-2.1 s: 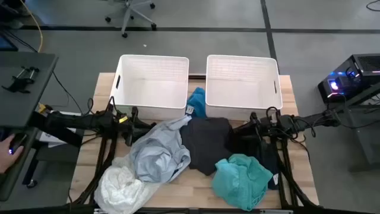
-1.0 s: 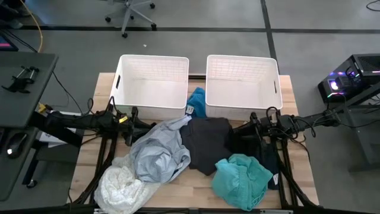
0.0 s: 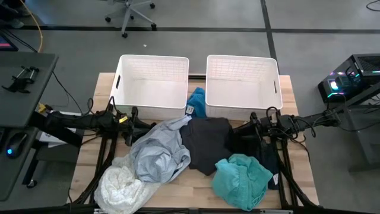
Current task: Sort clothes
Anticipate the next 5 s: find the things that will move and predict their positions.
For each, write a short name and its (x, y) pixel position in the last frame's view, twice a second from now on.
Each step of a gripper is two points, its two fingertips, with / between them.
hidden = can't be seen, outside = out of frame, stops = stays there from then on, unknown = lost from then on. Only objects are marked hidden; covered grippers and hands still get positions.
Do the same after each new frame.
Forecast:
black socks: (243, 141) (243, 141) (243, 141) (243, 141) (243, 141) (243, 141) (242, 139) (240, 134) (236, 96) (247, 89) (234, 96)
robot's right gripper: (241, 137)/(238, 130) (241, 137)/(238, 130) (241, 128)/(239, 123) (241, 136)/(239, 133) (242, 144)/(242, 142) (246, 146)/(252, 140) (246, 146)/(251, 143) (243, 134)/(244, 133) (247, 85)/(248, 85) (249, 86)/(250, 85) (240, 97)/(241, 97)

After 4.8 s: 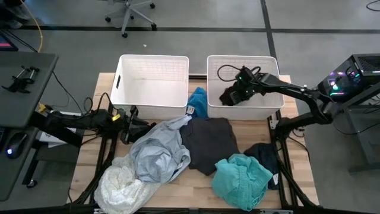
light blue shirt: (160, 150) (160, 150) (160, 150) (160, 150) (160, 150) (160, 150) (161, 150) (163, 143) (167, 130) (170, 117) (166, 103)
robot's left gripper: (149, 124)/(148, 126) (149, 124)/(148, 126) (148, 122)/(147, 125) (144, 127)/(144, 128) (163, 144)/(163, 144) (157, 148)/(157, 150) (159, 143)/(159, 154) (167, 147)/(167, 157) (179, 152)/(179, 153) (169, 112)/(170, 113) (134, 40)/(135, 41)
robot's right gripper: (240, 95)/(241, 94) (237, 100)/(242, 98) (241, 90)/(248, 86) (222, 131)/(225, 121) (213, 150)/(216, 140) (206, 152)/(209, 143) stops

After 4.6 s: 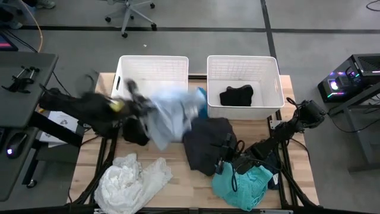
light blue shirt: (170, 115) (165, 100) (160, 85) (155, 92) stops
robot's left gripper: (159, 95)/(159, 95) (142, 39)/(143, 40) (160, 74)/(161, 75) (160, 99)/(160, 100) (162, 89)/(164, 93) (159, 77)/(163, 82) (173, 95)/(174, 103) (179, 130)/(176, 140) (181, 141)/(178, 149) stops
robot's right gripper: (205, 153)/(208, 145) (205, 152)/(208, 143) (204, 151)/(207, 142) (205, 151)/(208, 142) (205, 151)/(208, 142) (205, 150)/(208, 142) (205, 150)/(208, 142) (205, 150)/(208, 142) (202, 149)/(205, 140) (202, 152)/(205, 141) (223, 169)/(227, 158)

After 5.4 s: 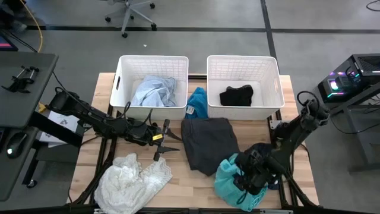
turquoise shorts: (240, 181) (240, 184) (240, 185) (241, 185) (229, 169) (232, 132) (241, 98) (243, 97) (227, 123) (200, 161) (196, 158)
robot's left gripper: (182, 141)/(180, 150) (183, 140)/(180, 149) (183, 140)/(180, 149) (182, 140)/(180, 149) (182, 137)/(181, 146) (179, 140)/(177, 149) (172, 130)/(173, 139) (161, 119)/(161, 129) (150, 121)/(148, 131) (169, 147)/(166, 156) (187, 144)/(185, 156)
robot's right gripper: (233, 176)/(240, 165) (233, 185)/(239, 175) (233, 186)/(238, 177) (233, 181)/(234, 179) (226, 168)/(227, 167) (229, 135)/(230, 134) (245, 90)/(246, 88) (251, 85)/(252, 84) (221, 119)/(221, 117) (196, 153)/(196, 152) (192, 153)/(192, 152)

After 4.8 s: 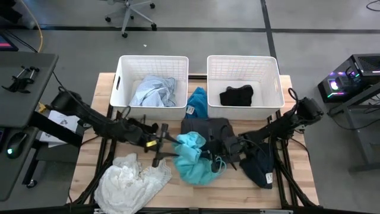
turquoise shorts: (196, 159) (197, 158) (197, 157) (197, 157) (198, 157) (183, 127) (165, 89) (157, 72) (151, 66) (141, 49) (149, 66)
robot's left gripper: (182, 145)/(180, 155) (191, 141)/(189, 154) (195, 144)/(192, 155) (194, 147)/(193, 154) (193, 151)/(192, 153) (178, 130)/(178, 132) (155, 77)/(156, 78) (149, 64)/(150, 65) (140, 58)/(141, 59) (142, 47)/(143, 49) (136, 53)/(138, 54)
robot's right gripper: (193, 153)/(193, 152) (191, 149)/(191, 148) (191, 147)/(191, 146) (191, 147)/(191, 145) (202, 148)/(203, 140) (211, 150)/(214, 143) (209, 150)/(212, 144) (207, 145)/(211, 138) (214, 127)/(217, 119) (237, 76)/(244, 69) (248, 63)/(255, 61)

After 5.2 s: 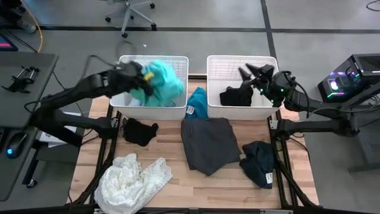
turquoise shorts: (157, 84) (156, 94) stops
navy garment with white tag: (259, 164) (259, 164) (259, 164) (259, 164) (259, 164) (259, 164) (252, 132) (245, 99) (242, 82) (243, 89) (241, 89)
robot's left gripper: (151, 77)/(152, 77) (153, 91)/(154, 92) (149, 87)/(157, 90) (153, 73)/(158, 80) (159, 69)/(164, 76) (160, 69)/(166, 76) (161, 68)/(166, 75) (164, 63)/(170, 70) stops
robot's right gripper: (239, 68)/(245, 64) (235, 79)/(240, 75) (232, 90)/(235, 85) (238, 103)/(241, 96) (253, 148)/(254, 140) (256, 163)/(258, 155) (256, 160)/(257, 159) (243, 112)/(243, 111) (242, 74)/(243, 74) (243, 83)/(244, 82) (244, 75)/(250, 70)

